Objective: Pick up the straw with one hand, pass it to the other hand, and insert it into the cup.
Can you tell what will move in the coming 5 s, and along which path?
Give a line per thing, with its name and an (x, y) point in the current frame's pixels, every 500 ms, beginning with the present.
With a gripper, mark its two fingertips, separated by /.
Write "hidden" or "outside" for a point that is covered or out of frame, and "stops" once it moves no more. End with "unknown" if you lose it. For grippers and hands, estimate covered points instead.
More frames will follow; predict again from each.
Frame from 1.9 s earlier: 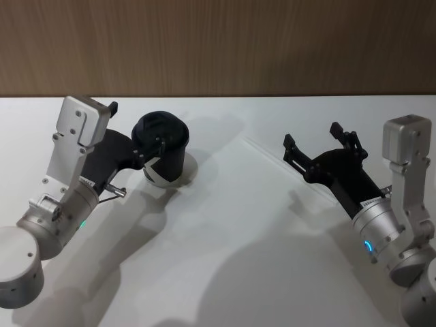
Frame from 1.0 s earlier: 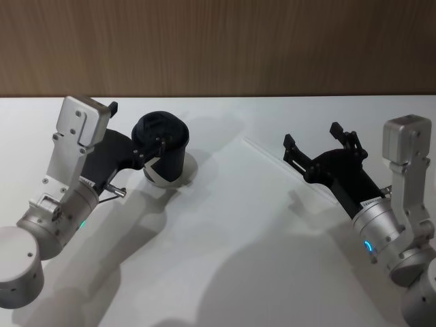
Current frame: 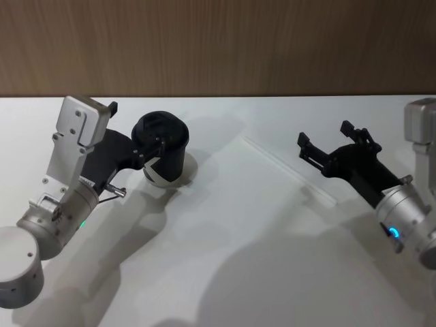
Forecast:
robot's right gripper: (303, 137)/(345, 124) (314, 152)/(351, 136) (314, 167)/(347, 147) (312, 176)/(342, 155) (309, 181)/(338, 162) (307, 186)/(335, 167) (306, 189)/(334, 169) (303, 191)/(332, 171) (307, 188)/(325, 175) (312, 190)/(316, 187) (311, 194)/(312, 193)

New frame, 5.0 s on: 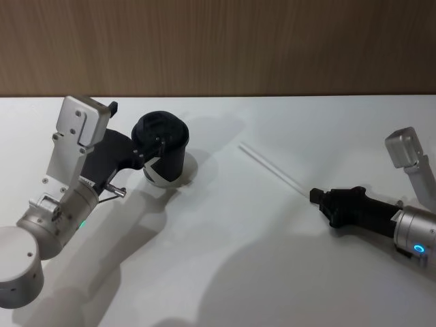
translucent white straw: (286, 176) (291, 160) (298, 106) (281, 92) (264, 77) (247, 63) (243, 64) (239, 65) stops
robot's left gripper: (116, 105)/(161, 128) (116, 105)/(161, 128) (115, 104)/(161, 128) (111, 86)/(159, 111) (114, 69)/(164, 94) (136, 62)/(181, 86) (166, 57)/(202, 77) (184, 39)/(210, 51) (190, 24)/(211, 31) (202, 21)/(221, 24) (213, 22)/(232, 23)
robot's right gripper: (311, 194)/(312, 193) (315, 175)/(316, 175) (325, 132)/(326, 132) (310, 95)/(311, 95) (288, 93)/(289, 92) (274, 97)/(275, 97) (268, 99)/(269, 98) stops

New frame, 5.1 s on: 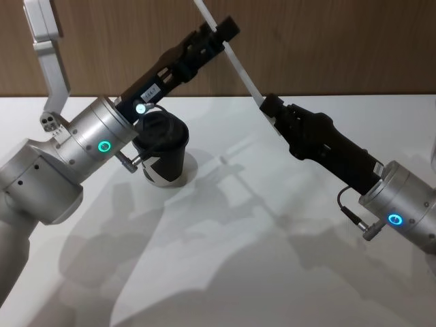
translucent white straw: (237, 65) (237, 65) (235, 66) (232, 66) (228, 65) (214, 65) (187, 63) (157, 61) (144, 65) (140, 66) (136, 67)
robot's left gripper: (215, 22)/(234, 23) (224, 19)/(234, 20) (219, 19)/(222, 20) (218, 21)/(219, 21) (216, 23)/(217, 23) (215, 29)/(216, 29) (183, 27)/(184, 28) (154, 26)/(155, 27) (142, 37)/(143, 38) (133, 42)/(135, 43) (132, 44)/(134, 45)
robot's right gripper: (265, 99)/(266, 99) (265, 99)/(266, 99) (265, 99)/(266, 99) (264, 99)/(266, 98) (256, 100)/(268, 93) (250, 104)/(273, 90) stops

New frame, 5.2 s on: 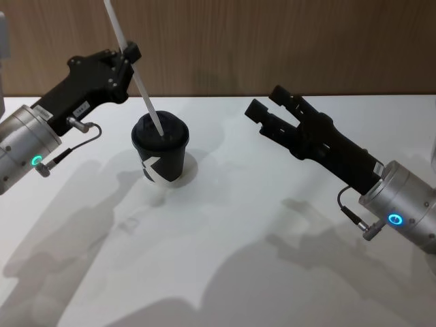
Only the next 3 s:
translucent white straw: (134, 67) (139, 69) (144, 76) (151, 88) (155, 104) (159, 121) (162, 137)
robot's left gripper: (134, 46)/(135, 47) (139, 48)/(140, 49) (144, 55)/(146, 56) (153, 66)/(155, 67) (153, 67)/(172, 79) (139, 78)/(179, 103) (124, 92)/(171, 117)

